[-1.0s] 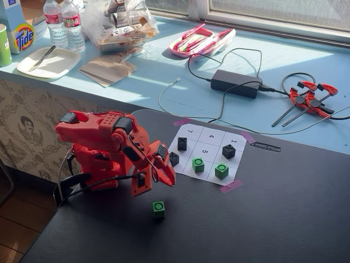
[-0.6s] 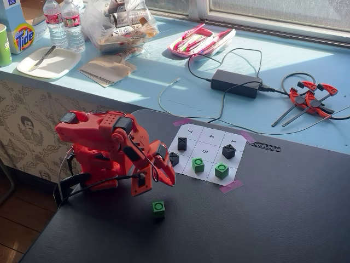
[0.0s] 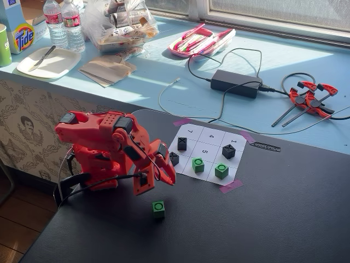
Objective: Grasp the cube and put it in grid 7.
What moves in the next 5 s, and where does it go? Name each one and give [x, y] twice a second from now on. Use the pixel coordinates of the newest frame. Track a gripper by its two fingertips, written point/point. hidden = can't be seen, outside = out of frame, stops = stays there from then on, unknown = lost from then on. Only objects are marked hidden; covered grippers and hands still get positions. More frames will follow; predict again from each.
green cube with O mark: [159, 210] [159, 210] [159, 210] [159, 210] [159, 210] [159, 210] [165, 197] [186, 138] [193, 102] [190, 115] [188, 125]
red robot gripper: [173, 185]/[175, 183] [173, 184]/[176, 182] [173, 184]/[176, 182] [166, 190]/[173, 186] [158, 196]/[171, 190] [155, 207]/[169, 201] [161, 199]/[173, 194] [185, 142]/[189, 135] [194, 106]/[194, 99] [190, 120]/[191, 112] [189, 129]/[189, 121]

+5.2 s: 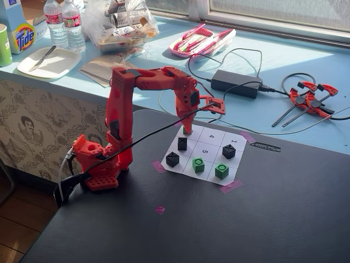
red robot gripper: [188, 133]/[188, 124] [213, 103]/[217, 91] [192, 152]/[196, 148] [194, 172]/[196, 170] [191, 175]/[194, 173] [182, 180]/[185, 178] [178, 182]/[181, 181] stops

